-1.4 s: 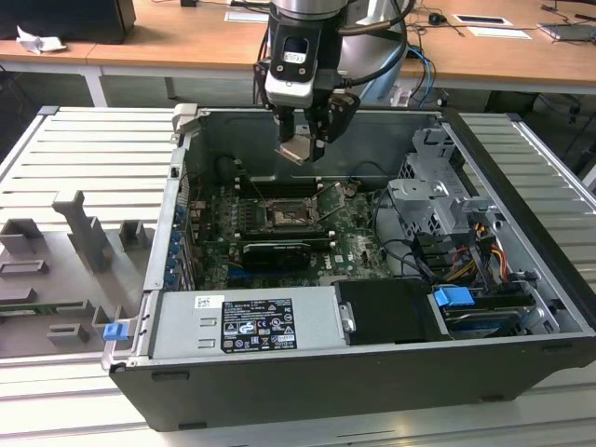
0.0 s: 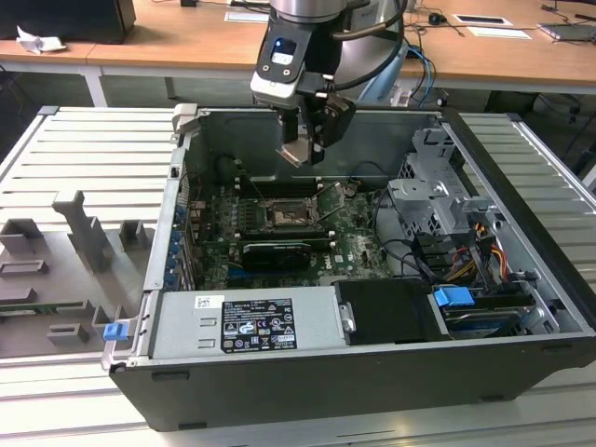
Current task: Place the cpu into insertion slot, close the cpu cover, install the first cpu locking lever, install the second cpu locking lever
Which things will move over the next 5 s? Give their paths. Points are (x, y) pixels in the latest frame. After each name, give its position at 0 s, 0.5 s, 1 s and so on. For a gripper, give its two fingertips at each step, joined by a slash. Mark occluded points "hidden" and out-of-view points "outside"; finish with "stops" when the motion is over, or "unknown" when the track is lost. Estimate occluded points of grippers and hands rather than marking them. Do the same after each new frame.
silver cpu chip: (299, 152) (299, 153) (300, 155) (301, 157) (301, 158) (301, 159) (301, 160) (302, 161) (302, 162) (302, 165) (302, 170)
gripper: (313, 168)/(291, 151) (312, 169)/(292, 152) (312, 171)/(295, 153) (311, 174)/(296, 155) (310, 176)/(297, 156) (310, 177)/(298, 157) (309, 178)/(299, 158) (309, 179)/(299, 158) (308, 180)/(301, 159) (307, 184)/(302, 163) (307, 189)/(301, 167)

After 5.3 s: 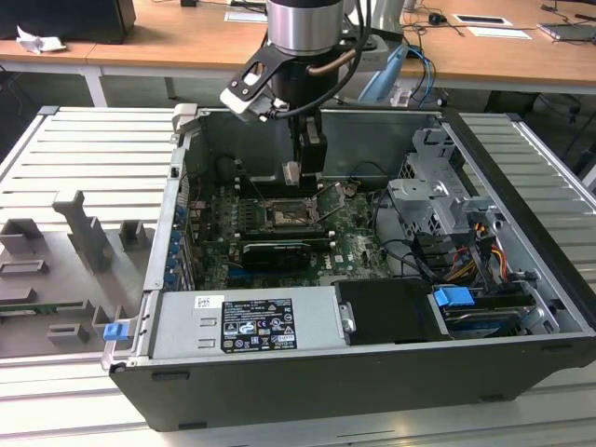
silver cpu chip: (302, 172) (302, 176) (301, 179) (301, 182) (300, 184) (299, 187) (299, 190) (298, 192) stops
gripper: (306, 190)/(301, 169) (306, 193)/(301, 172) (306, 196)/(301, 175) (305, 200)/(301, 178) (305, 203)/(301, 181) (304, 205)/(301, 184) (303, 209)/(300, 188) stops

